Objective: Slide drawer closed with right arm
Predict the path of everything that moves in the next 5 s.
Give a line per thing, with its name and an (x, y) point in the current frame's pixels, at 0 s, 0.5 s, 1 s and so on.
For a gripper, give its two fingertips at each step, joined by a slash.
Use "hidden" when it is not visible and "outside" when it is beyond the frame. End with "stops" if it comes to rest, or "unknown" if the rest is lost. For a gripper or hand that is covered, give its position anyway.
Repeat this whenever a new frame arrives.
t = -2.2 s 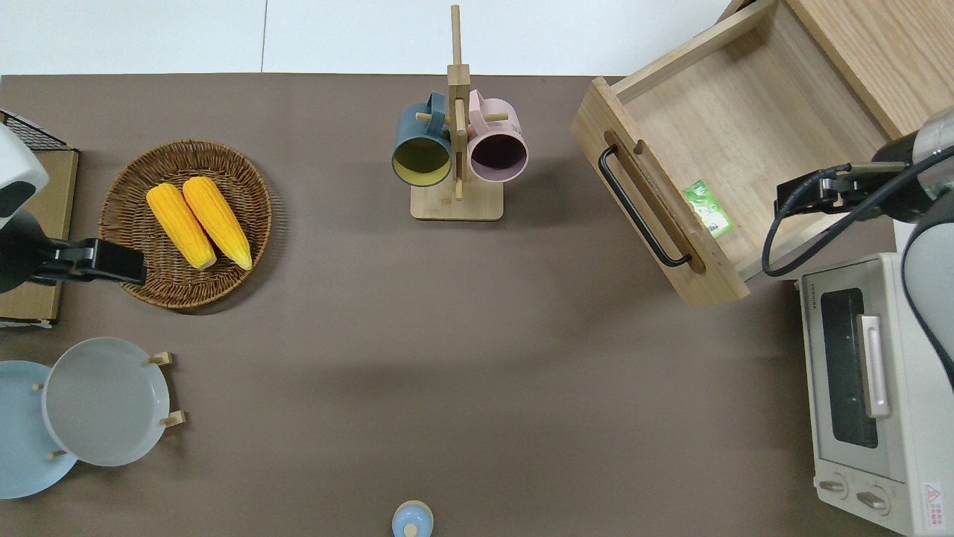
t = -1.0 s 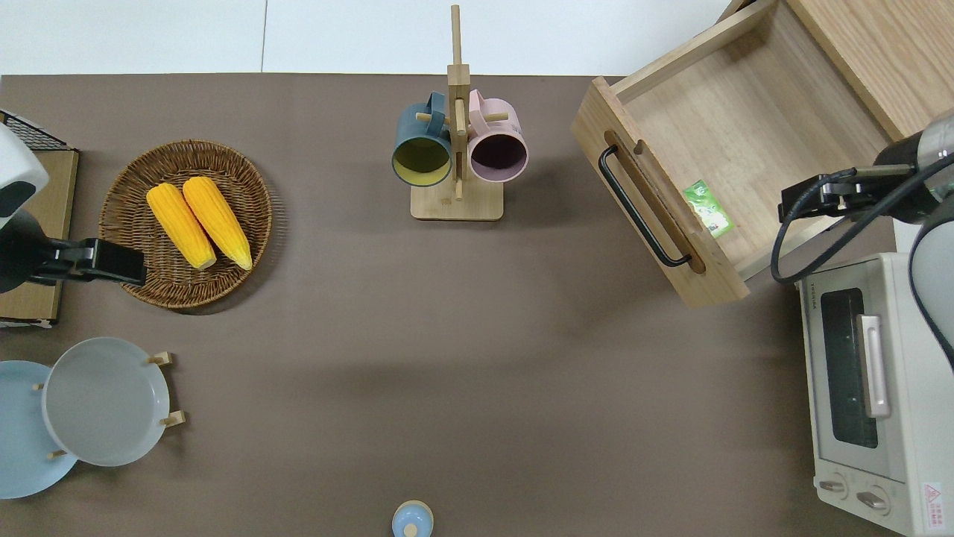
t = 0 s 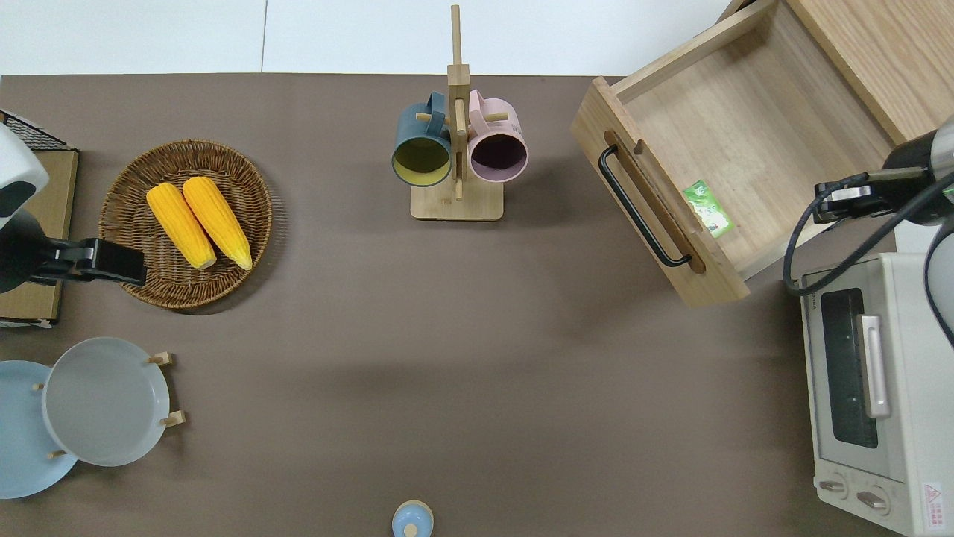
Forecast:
wooden drawer with black handle: (748, 146) (748, 146) (748, 146) (748, 146) (748, 146) (753, 143) (758, 140) (770, 132) (811, 108) (842, 90) (860, 79)
right gripper: (903, 188)/(903, 209) (885, 197)/(885, 217) (757, 222)/(757, 243) (666, 226)/(670, 244) (574, 230)/(583, 245) (603, 215)/(612, 230) (631, 200)/(640, 215) (663, 183)/(672, 197) (707, 156)/(716, 171) (740, 138)/(749, 153) (760, 126)/(769, 141)

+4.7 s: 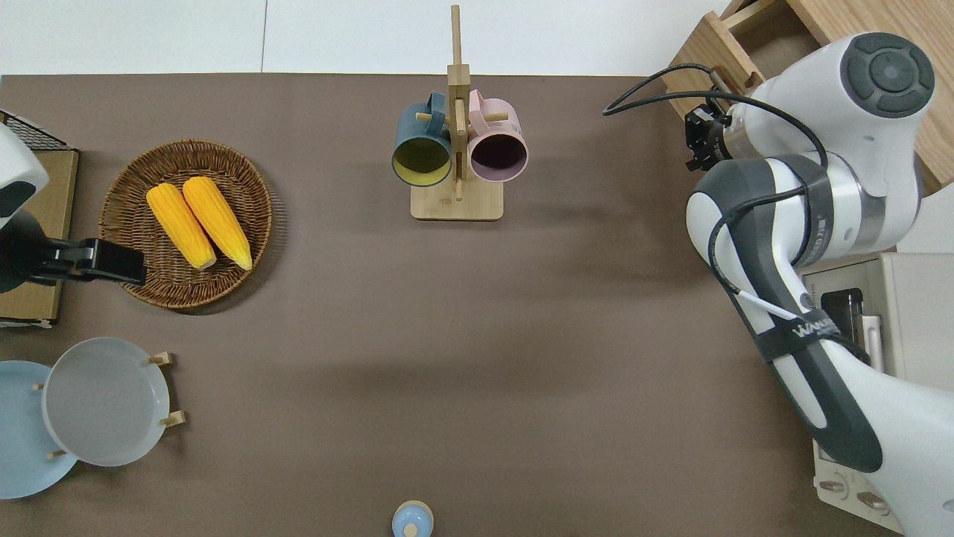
wooden drawer with black handle: (853, 84) (867, 76) (881, 68) (894, 60) stops
right gripper: (751, 131)/(760, 146) (767, 122)/(776, 137) (783, 112)/(792, 127) (797, 104)/(806, 119) (800, 103)/(809, 118) (794, 104)/(803, 119) (759, 114)/(768, 129) (771, 141)/(778, 158) (818, 178)/(823, 197) (856, 208)/(859, 229) (860, 213)/(863, 233)

